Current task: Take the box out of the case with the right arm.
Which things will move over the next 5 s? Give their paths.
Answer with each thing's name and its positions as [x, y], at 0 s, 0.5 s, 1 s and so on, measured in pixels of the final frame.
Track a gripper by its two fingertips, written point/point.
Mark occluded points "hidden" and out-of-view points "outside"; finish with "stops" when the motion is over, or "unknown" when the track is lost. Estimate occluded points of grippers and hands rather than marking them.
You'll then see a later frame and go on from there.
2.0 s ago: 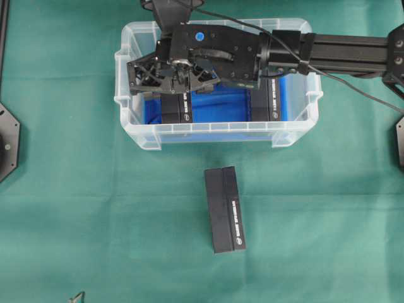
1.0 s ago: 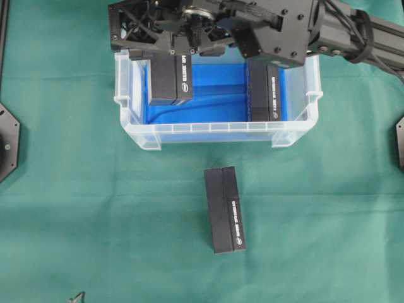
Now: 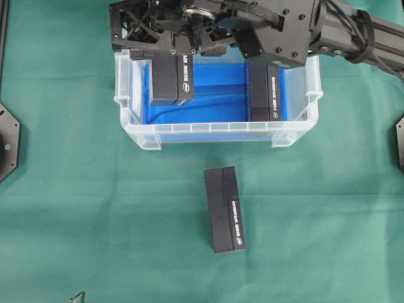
black camera box: [171, 52] [171, 52] [171, 52] [170, 63] [168, 88] [169, 152] [170, 179] [170, 195] [167, 212] [165, 217] [165, 217]
robot's right gripper: [148, 38]/[189, 42] [148, 39]/[189, 42] [148, 38]/[189, 41] [147, 43]/[188, 46] [142, 73]/[184, 75] [140, 134]/[183, 134] [145, 179]/[188, 177] [145, 180]/[187, 178] [145, 205]/[181, 203] [147, 212]/[179, 212] [149, 213]/[181, 213]

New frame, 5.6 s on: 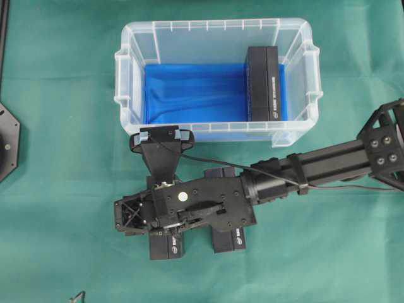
robot's right gripper: [143, 212]/[187, 213] [143, 205]/[188, 206] [135, 193]/[184, 193] [150, 192]/[199, 189] [222, 188]/[272, 184] [315, 177]/[363, 174] [348, 170]/[395, 166] [345, 135]/[392, 131] [353, 67]/[399, 62] [353, 64]/[399, 60] [350, 63]/[396, 59]

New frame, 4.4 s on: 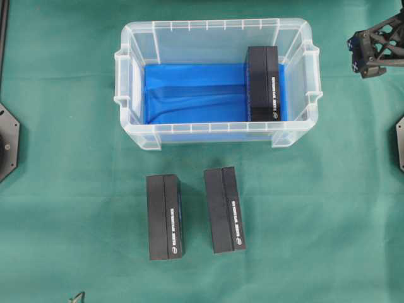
robot's right gripper: [353, 64]/[399, 60] [353, 64]/[398, 60] [320, 59]/[365, 56] [251, 64]/[296, 60] [248, 69]/[294, 66] [248, 68]/[294, 65] [248, 68]/[294, 65] [248, 68]/[294, 65] [248, 70]/[293, 66] [247, 75]/[290, 71] [243, 81]/[284, 78]

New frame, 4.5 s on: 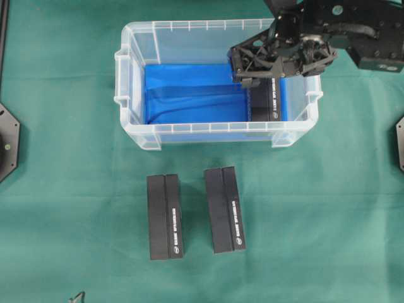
black camera box: [263, 86] [264, 87] [266, 87] [267, 87] [268, 87] [275, 77] [284, 59] [292, 47] [296, 41] stops
robot's right gripper: [247, 74]/[290, 71] [243, 81]/[284, 78] [242, 82]/[283, 80] [253, 83]/[283, 82] [254, 82]/[284, 81] [260, 66]/[293, 65] [268, 43]/[305, 41] [277, 24]/[319, 23] [279, 22]/[321, 21] stops

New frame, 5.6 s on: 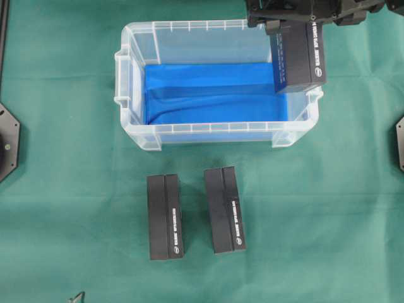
black camera box: [297, 40] [297, 40] [297, 42] [299, 104] [300, 165] [295, 181] [290, 197] [286, 210] [286, 215] [284, 215] [282, 213]
robot's right gripper: [280, 21]/[321, 20] [280, 20]/[321, 19] [280, 23]/[321, 22] [276, 73]/[319, 73] [283, 148]/[327, 149] [285, 177]/[328, 177] [285, 177]/[328, 177] [268, 198]/[305, 199] [274, 204]/[307, 207] [274, 205]/[306, 207] [266, 205]/[309, 209]

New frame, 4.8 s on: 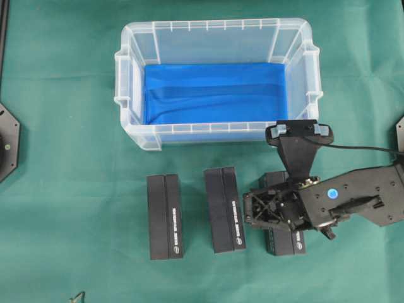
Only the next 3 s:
robot's right gripper: [265, 205]/[310, 209] [263, 206]/[306, 210] [270, 201]/[320, 205] [271, 194]/[323, 196] [317, 183]/[369, 186] [366, 169]/outside [363, 142]/outside

